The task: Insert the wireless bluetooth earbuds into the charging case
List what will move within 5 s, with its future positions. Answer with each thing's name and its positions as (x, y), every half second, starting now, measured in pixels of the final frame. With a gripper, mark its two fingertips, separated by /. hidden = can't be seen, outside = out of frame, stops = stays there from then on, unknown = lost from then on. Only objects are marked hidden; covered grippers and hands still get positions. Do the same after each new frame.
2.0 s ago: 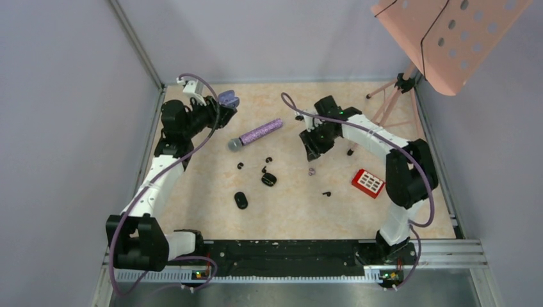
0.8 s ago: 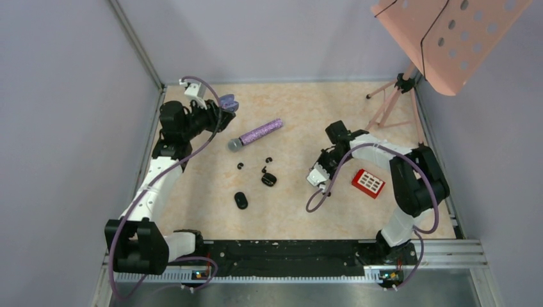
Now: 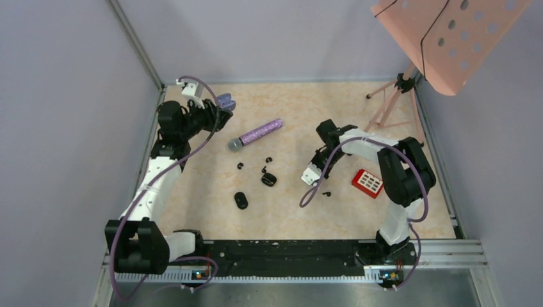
purple charging case: (226, 103) (225, 103) (225, 103) (225, 103) (225, 103) (225, 103) (224, 103) (223, 103) (223, 103) (225, 104) (240, 113)
robot's left gripper: (225, 111)/(231, 113) (225, 111)/(230, 112) (225, 111)/(231, 112) (225, 112)/(231, 113) (225, 112)/(231, 113) (225, 112)/(231, 113) (224, 112)/(229, 113) (224, 112)/(229, 113) (223, 111)/(229, 112) (224, 113)/(230, 115) (239, 118)/(242, 123)
robot's right gripper: (312, 173)/(310, 171) (309, 173)/(308, 172) (303, 178)/(304, 175) (309, 173)/(309, 172) (306, 172)/(305, 171) (305, 172)/(304, 171) (303, 172)/(302, 171) (304, 175)/(302, 174) (302, 173)/(300, 172) (300, 172)/(299, 171) (294, 144)/(294, 144)

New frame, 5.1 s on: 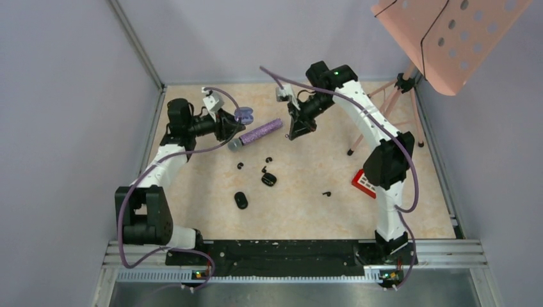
purple charging case: (243, 115) (258, 130) (261, 133) (261, 133) (264, 116) (262, 102) (233, 94) (217, 95) stops
purple earbud: (288, 137) (271, 126) (269, 129) (280, 173) (278, 186) (277, 186) stops
robot's left gripper: (242, 121)/(245, 126) (256, 132)/(256, 139) (261, 137)/(260, 144) (262, 137)/(260, 143) (263, 125)/(262, 130) (262, 112)/(262, 115) (235, 105)/(237, 105) (220, 105)/(224, 105) stops
robot's right gripper: (290, 139)/(290, 139) (272, 129)/(272, 129) (267, 129)/(267, 129) (267, 130)/(267, 130) (294, 132)/(295, 129) (290, 164)/(292, 162) (278, 178)/(280, 176) (276, 185)/(277, 183) (275, 186)/(276, 184) stops

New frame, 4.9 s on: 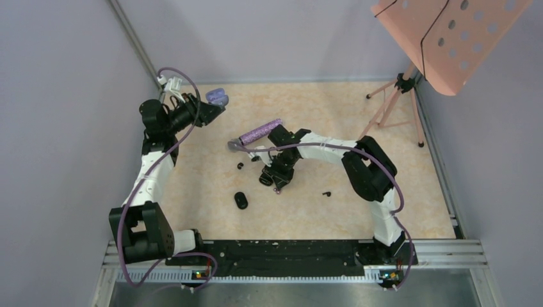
purple charging case: (217, 98) (217, 98) (226, 104) (247, 111) (260, 116) (260, 116) (261, 117) (263, 123) (265, 131) (272, 129) (292, 142)
robot's left gripper: (220, 107)/(224, 107) (221, 108)/(224, 108) (230, 112)/(233, 113) (259, 124)/(261, 126) (262, 125)/(263, 127) (262, 124)/(263, 128) (262, 125)/(263, 128) (260, 130)/(262, 134) (263, 137)/(264, 142) (266, 128)/(269, 132) (291, 149)/(294, 149)
robot's right gripper: (278, 189)/(279, 187) (278, 187)/(278, 187) (275, 138)/(275, 138) (274, 110)/(274, 110) (269, 105)/(269, 105) (268, 110)/(268, 109) (265, 117)/(265, 117) (278, 117)/(283, 94) (267, 142)/(268, 122) (282, 143)/(284, 121) (316, 141)/(329, 125)

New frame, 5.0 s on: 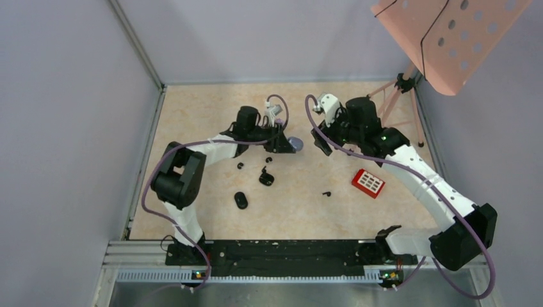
robot's left gripper: (292, 150)/(295, 150) (302, 159)/(307, 159) (294, 155)/(302, 156) (260, 126)/(270, 126) (218, 141)/(229, 138) (206, 147)/(215, 142) (203, 148)/(213, 143) (204, 149)/(213, 144) (210, 149)/(218, 145) (212, 148)/(219, 144) (232, 139)/(237, 137)
robot's right gripper: (316, 142)/(330, 126) (322, 147)/(337, 133) (320, 152)/(334, 139) (308, 154)/(316, 143) (279, 170)/(280, 158) (271, 177)/(270, 164) (265, 187)/(262, 173) (258, 186)/(254, 175) (260, 185)/(257, 175) (262, 184)/(260, 175) (268, 160)/(267, 149)

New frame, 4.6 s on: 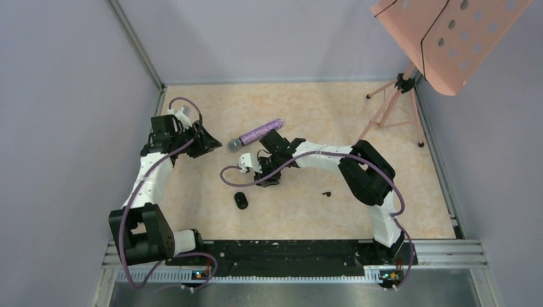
black charging case: hidden hidden hidden (279, 117) (280, 115) (282, 122) (281, 132) (280, 133) (282, 131) stops
robot's left gripper: (213, 149)/(221, 144) (243, 133)/(248, 132) (271, 118)/(273, 122) (278, 117)/(280, 121) (281, 118)/(281, 118) (279, 122)/(280, 125) (277, 130)/(277, 134) (279, 131)/(279, 135) (279, 123)/(280, 136) (281, 126)/(281, 134) (282, 127)/(282, 132)
robot's right gripper: (264, 184)/(262, 174) (269, 141)/(270, 129) (281, 125)/(283, 112) (280, 124)/(282, 111) (282, 125)/(285, 108) (293, 114)/(299, 96) (285, 138)/(287, 126) (284, 135)/(285, 130) (285, 132)/(286, 128) stops

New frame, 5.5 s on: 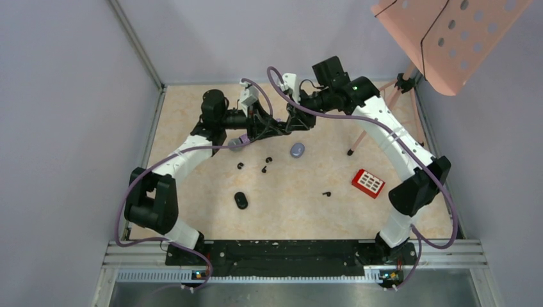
black charging case: (283, 128) (284, 127) (283, 128) (269, 124) (263, 121) (261, 121) (260, 121) (259, 121) (273, 116) (277, 113) hidden
robot's left gripper: (283, 127)/(283, 132) (284, 130)/(284, 135) (283, 132)/(283, 137) (268, 127)/(270, 130) (261, 125)/(264, 128) (259, 125)/(262, 128) (259, 125)/(261, 127) (258, 125)/(261, 128) (272, 121)/(274, 124) (281, 115)/(283, 118) (284, 116)/(285, 119)
robot's right gripper: (286, 128)/(287, 124) (285, 120)/(288, 110) (285, 109)/(290, 99) (321, 167)/(326, 164) (326, 192)/(331, 191) (326, 192)/(332, 191) (328, 194)/(332, 193) (331, 187)/(332, 187) (317, 121)/(317, 120) (294, 103)/(295, 102) (287, 105)/(288, 104)

